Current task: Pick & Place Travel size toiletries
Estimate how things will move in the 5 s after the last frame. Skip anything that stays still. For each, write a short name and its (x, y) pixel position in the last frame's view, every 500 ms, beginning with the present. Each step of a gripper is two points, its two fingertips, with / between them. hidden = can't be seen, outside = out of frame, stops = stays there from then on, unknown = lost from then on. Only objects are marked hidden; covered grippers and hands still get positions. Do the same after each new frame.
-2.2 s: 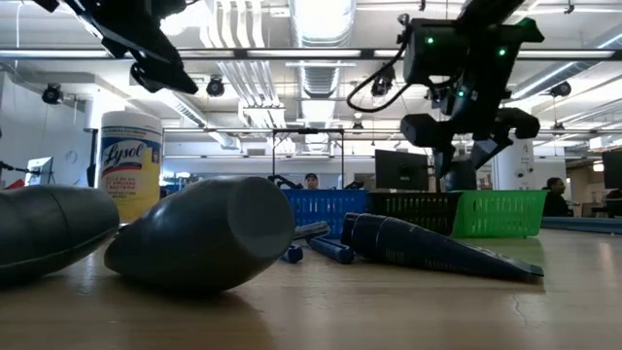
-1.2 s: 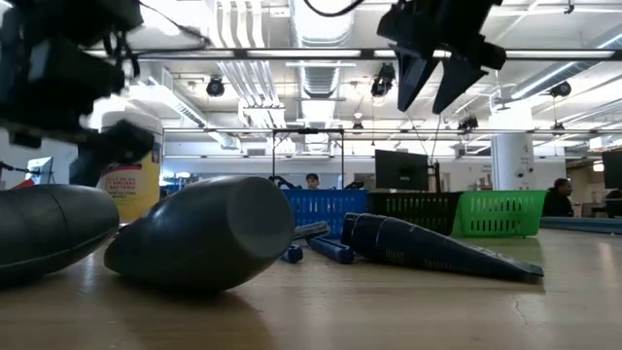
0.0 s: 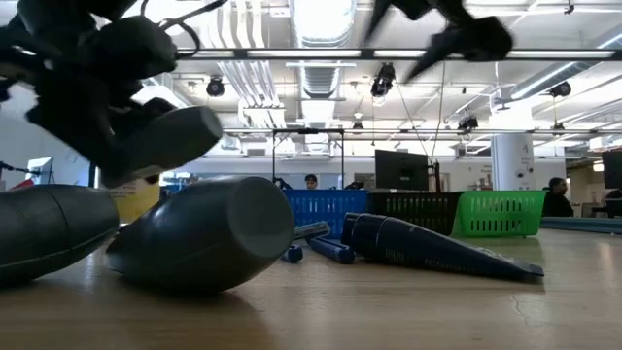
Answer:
gray toiletry bottle: (163, 146) (207, 101) (250, 56) (261, 55) (289, 63) (386, 111) (483, 158) (477, 170) hidden hidden hidden
robot's left gripper: (159, 176)/(130, 172) (218, 122)/(203, 113) (243, 93)/(231, 82) (261, 86)/(250, 75) (264, 84)/(252, 68) (237, 79)/(229, 49) (228, 86)/(222, 59) (220, 94)/(214, 70) (220, 95)/(213, 71) (144, 143)/(106, 109) (56, 202)/(57, 160)
robot's right gripper: (365, 53)/(401, 84) (269, 35)/(301, 81) (248, 20)/(286, 79) (252, 27)/(281, 72) (264, 44)/(286, 76) (447, 91)/(475, 100) (469, 160)/(494, 162) (462, 166)/(489, 174) (438, 172)/(472, 182) (438, 126)/(476, 135) (493, 123)/(526, 134)

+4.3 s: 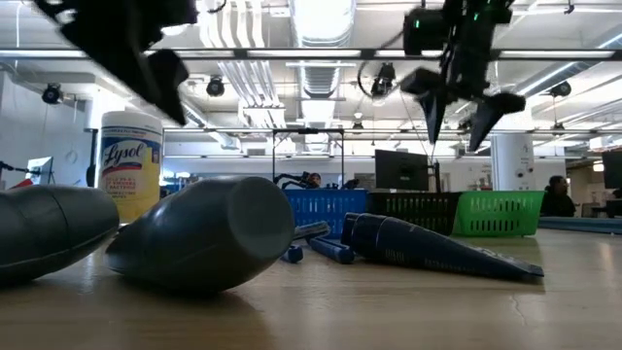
gray toiletry bottle: (44, 231) (44, 231) (44, 231) (49, 233) (62, 236) (102, 228) (159, 177) (219, 115) (272, 72) (315, 58) (319, 67)
gray toiletry bottle: (202, 234) (202, 234) (202, 234) (192, 234) (166, 233) (150, 233) stops
robot's left gripper: (184, 122)/(153, 100) (88, 188)/(78, 156) outside outside outside (46, 268)/(38, 286) (88, 224)/(91, 230) (175, 135)/(183, 125) (256, 101)/(268, 91) (285, 97)/(299, 88) (288, 105)/(302, 97)
robot's right gripper: (433, 145)/(469, 153) (469, 127)/(506, 136) (500, 117)/(531, 130) (492, 116)/(526, 130) (473, 96)/(502, 121) (448, 50)/(471, 108) (388, 108)/(421, 183) (303, 18)/(333, 117) (303, 18)/(331, 109) (293, 30)/(319, 106) (299, 46)/(322, 106)

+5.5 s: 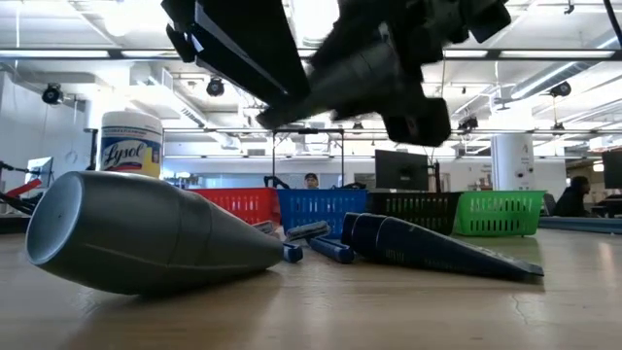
gray toiletry bottle: (332, 85) (452, 97) (526, 138) (515, 157) (503, 175) (502, 180) (501, 185) (500, 191) stops
gray toiletry bottle: (150, 234) (150, 234) (150, 234) (150, 234) (150, 234) (150, 234) (150, 234) (150, 234) (193, 230) (286, 79) (358, 45)
robot's left gripper: (286, 104)/(308, 93) (239, 121)/(260, 103) (228, 119)/(239, 105) (204, 139)/(209, 126) (171, 147)/(169, 109) (179, 141)/(178, 63) (152, 230)/(210, 154) (143, 298)/(176, 310) (167, 281)/(163, 298) (282, 91)/(289, 66) (355, 75)/(367, 59)
robot's right gripper: (315, 66)/(333, 110) (429, 96)/(447, 116) (504, 147)/(524, 152) (488, 155)/(509, 159) (480, 180)/(505, 179) (467, 156)/(499, 160) (497, 141)/(539, 151) (502, 135)/(544, 149) (471, 72)/(510, 121) (433, 18)/(461, 96) (416, 7)/(441, 87)

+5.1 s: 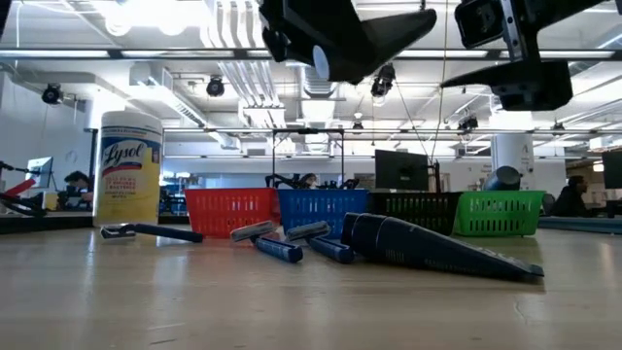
gray toiletry bottle: (371, 46) (385, 45) (388, 49) (394, 51) (395, 54) (397, 57) (397, 57) (404, 57) (390, 81) (403, 149) (423, 221)
robot's left gripper: (360, 76)/(372, 61) (373, 77)/(383, 65) (375, 79)/(381, 71) (385, 84)/(392, 77) (384, 85)/(391, 81) (381, 87)/(390, 84) (379, 88)/(388, 85) (380, 86)/(389, 83) (374, 92)/(383, 87) (376, 89)/(389, 81) (392, 149)/(408, 142)
robot's right gripper: (414, 5)/(439, 85) (387, 13)/(411, 87) (386, 26)/(404, 81) (389, 28)/(402, 68) (393, 32)/(405, 67) (395, 42)/(404, 69) (395, 42)/(405, 71) (394, 40)/(407, 74) (395, 55)/(403, 76) (405, 76)/(406, 78) (468, 118)/(485, 144)

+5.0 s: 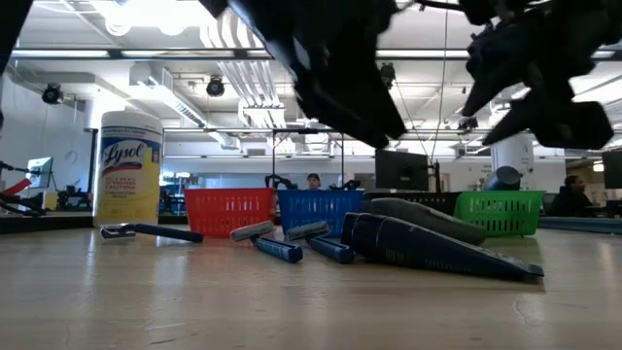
gray toiletry bottle: (423, 221) (425, 220) (420, 220) (424, 209) (429, 197) (432, 175) (434, 93) (444, 62) (454, 31) (454, 19) (451, 14)
robot's left gripper: (386, 145)/(403, 135) (404, 213)/(414, 223) (412, 231)/(423, 240) (424, 228)/(444, 239) (428, 237)/(441, 246) (418, 185)/(429, 187) (421, 109)/(431, 100) (423, 75)/(432, 60) (443, 49)/(456, 29) (445, 42)/(458, 22) (446, 41)/(458, 21)
robot's right gripper: (464, 119)/(479, 141) (509, 121)/(548, 170) (507, 120)/(550, 173) (509, 123)/(549, 171) (502, 117)/(538, 165) (521, 113)/(550, 157) (481, 14)/(492, 69) (484, 13)/(495, 75) outside/(464, 44) outside/(461, 33) outside/(456, 26)

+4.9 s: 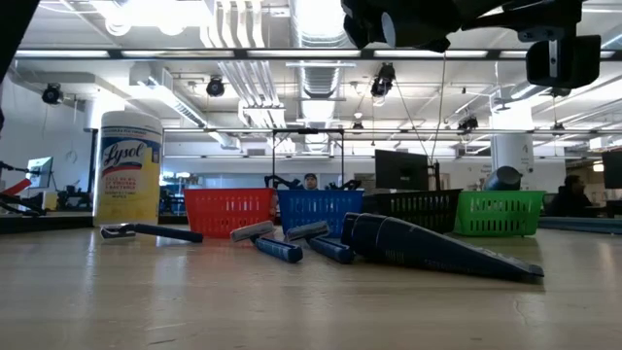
gray toiletry bottle: (451, 15) (451, 14) (450, 13) (450, 12) (455, 23) (465, 44) (494, 96) (520, 125) (489, 148) (482, 167) (475, 185)
robot's left gripper: (446, 41)/(459, 20) (447, 43)/(459, 23) (448, 44)/(460, 24) (447, 44)/(460, 24) (446, 44)/(459, 25) (443, 46)/(463, 15) (342, 98)/(346, 91) (288, 111)/(287, 97) (257, 119)/(258, 107) (260, 121)/(259, 108) (294, 112)/(271, 92)
robot's right gripper: outside/(456, 24) outside/(455, 29) outside/(452, 38) outside/(462, 47) outside/(461, 34) (459, 18)/(464, 42) (487, 94)/(497, 111) (506, 123)/(519, 129) (470, 148)/(483, 152) (459, 166)/(486, 171) (463, 133)/(495, 148)

